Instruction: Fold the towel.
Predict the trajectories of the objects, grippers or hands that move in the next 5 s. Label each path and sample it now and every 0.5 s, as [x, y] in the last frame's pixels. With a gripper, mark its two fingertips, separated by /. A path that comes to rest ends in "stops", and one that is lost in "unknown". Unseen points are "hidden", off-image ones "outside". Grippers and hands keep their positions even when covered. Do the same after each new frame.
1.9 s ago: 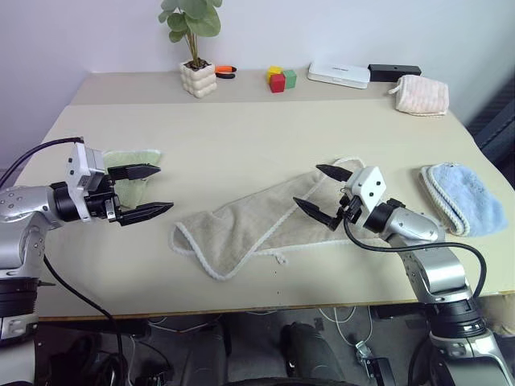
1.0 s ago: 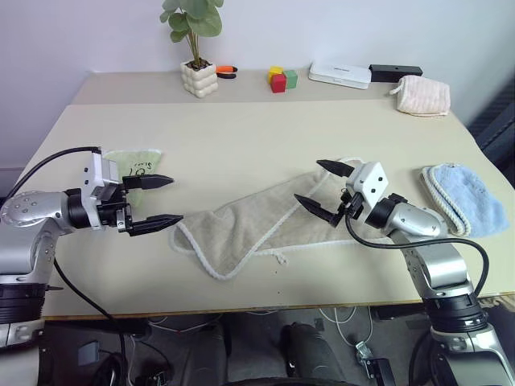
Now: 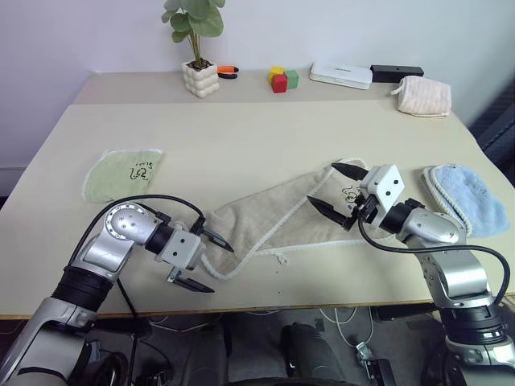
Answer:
beige towel: [283, 221] [286, 219] [288, 217] [289, 216] [288, 217] [286, 217] [285, 219] [276, 216] [268, 205] [262, 119] [253, 134]
left gripper: [234, 251]/[215, 291] [221, 240]/[211, 267] [209, 229]/[206, 243] [203, 220]/[205, 226] [202, 228]/[205, 234] [200, 238]/[203, 245] [200, 247]/[203, 253] [184, 193]/[189, 196] [174, 149]/[179, 151] [149, 64]/[154, 67] [146, 101]/[150, 104]
right gripper: [331, 164]/[307, 196] [337, 163]/[319, 184] [344, 161]/[332, 173] [351, 161]/[343, 168] [362, 163]/[352, 177] [355, 159]/[344, 169] [345, 163]/[340, 167] [356, 157]/[353, 160] [369, 162]/[366, 164] [394, 74]/[391, 77] [366, 136]/[364, 138]

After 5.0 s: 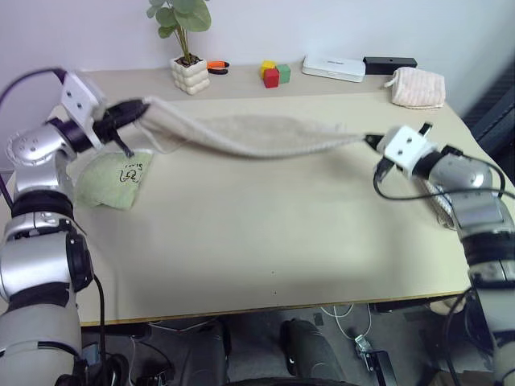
beige towel: [253, 134] [259, 191] [264, 219] [261, 214] [260, 210] stops
left gripper: [146, 101]/[150, 104] [153, 189]/[157, 194] [141, 228]/[144, 232] [145, 202]/[150, 207] [151, 188]/[156, 193] [155, 184]/[162, 192] [159, 179]/[167, 191] [162, 151]/[179, 174] [173, 128]/[195, 150] [229, 161]/[237, 165] [216, 178]/[220, 179]
right gripper: [366, 136]/[364, 138] [374, 207]/[373, 211] [400, 257]/[398, 261] [384, 216]/[383, 220] [371, 186]/[370, 190] [367, 185]/[366, 190] [364, 184]/[362, 189] [363, 157]/[350, 178] [357, 138]/[331, 159] [311, 160]/[302, 164] [321, 182]/[317, 184]

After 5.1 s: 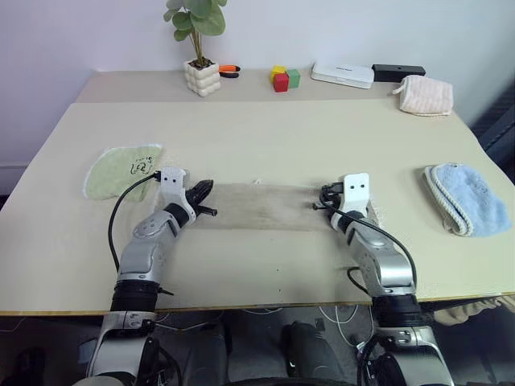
beige towel: [262, 207] [262, 207] [262, 207] [262, 207] [262, 207] [262, 207] [280, 208] [303, 209] [290, 208] [271, 208] [268, 209]
left gripper: [210, 180]/[214, 181] [186, 183]/[190, 183] [197, 166]/[217, 185] [195, 165]/[203, 192] [200, 171]/[204, 201] [199, 175]/[203, 207] [197, 177]/[200, 209] [194, 180]/[197, 210] stops
right gripper: [326, 187]/[322, 189] [356, 186]/[352, 188] [387, 188]/[364, 175] [386, 226]/[379, 201] [368, 235]/[366, 208] [367, 231]/[367, 201] [384, 218]/[384, 200] [407, 203]/[406, 198] [373, 189]/[370, 183] [304, 202]/[300, 203] [294, 203]/[284, 213]

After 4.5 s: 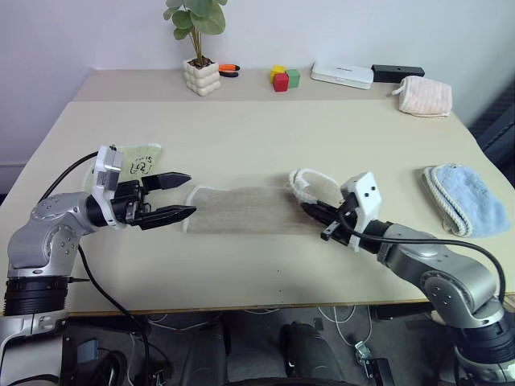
left gripper: [192, 177]/[196, 208] [191, 178]/[196, 209] [191, 180]/[196, 210] [191, 179]/[197, 211] [193, 179]/[200, 211] [193, 180]/[200, 211] [197, 175]/[210, 205] [183, 195]/[204, 209] [199, 208]/[209, 206] [191, 218]/[198, 213] [192, 232]/[200, 207]
right gripper: [304, 202]/[300, 203] [294, 203]/[284, 213] [284, 204]/[267, 222] [300, 160]/[281, 179] [298, 184]/[294, 186] [296, 183]/[292, 186] [278, 194]/[274, 196] [284, 175]/[270, 182] [307, 176]/[291, 211] [315, 172]/[296, 204] [315, 169]/[296, 202]

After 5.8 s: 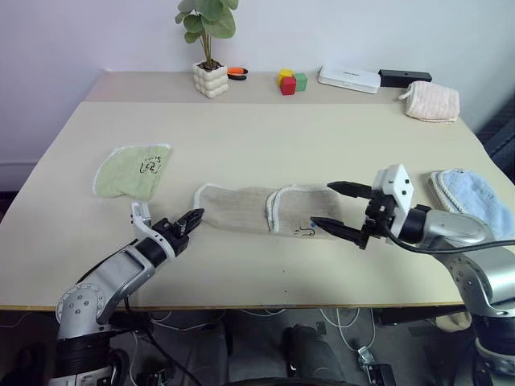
beige towel: [270, 211] [294, 205] [303, 205] [307, 210] [304, 212] [305, 212] [305, 212] [306, 212] [306, 212] [303, 211] [300, 211]
left gripper: [202, 216]/[204, 209] [262, 181]/[268, 179] [315, 205]/[321, 207] [334, 218]/[340, 223] [332, 180]/[348, 193] [303, 168]/[312, 173] [287, 180]/[292, 181] [281, 187]/[285, 188] [278, 186]/[284, 189] [272, 186]/[285, 196] [266, 189]/[280, 211]
right gripper: [327, 185]/[310, 218] [349, 184]/[332, 217] [376, 194]/[356, 226] [381, 194]/[359, 226] [376, 160]/[347, 187] [335, 146]/[322, 152] [319, 171]/[314, 172] [325, 188]/[321, 190] [338, 185]/[332, 189] [346, 175]/[331, 188] [354, 179]/[332, 196]

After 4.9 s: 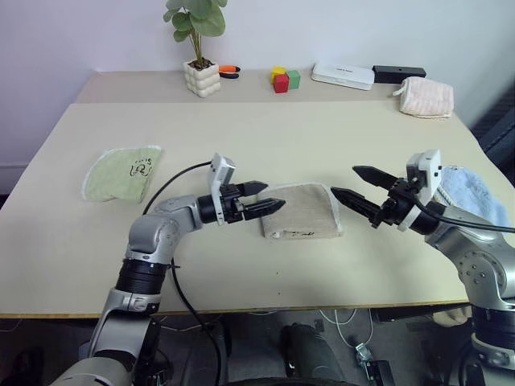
beige towel: [300, 211] [299, 211] [299, 211] [296, 211] [297, 205] [357, 169] [455, 148] [477, 177] [474, 179] [472, 186] [474, 187]
left gripper: [268, 185]/[286, 201] [249, 188]/[254, 225] [239, 172]/[246, 210] [238, 166]/[246, 203] [237, 162]/[247, 199] [238, 160]/[248, 197] stops
right gripper: [352, 167]/[331, 188] [350, 209]/[332, 213] [335, 218]/[324, 213] [319, 219]/[313, 214] [313, 211]/[309, 207] [371, 173]/[368, 169] [471, 153]/[468, 148] [500, 181]/[498, 175] [492, 184]/[490, 178] [484, 199]/[482, 185] [484, 205]/[482, 179]

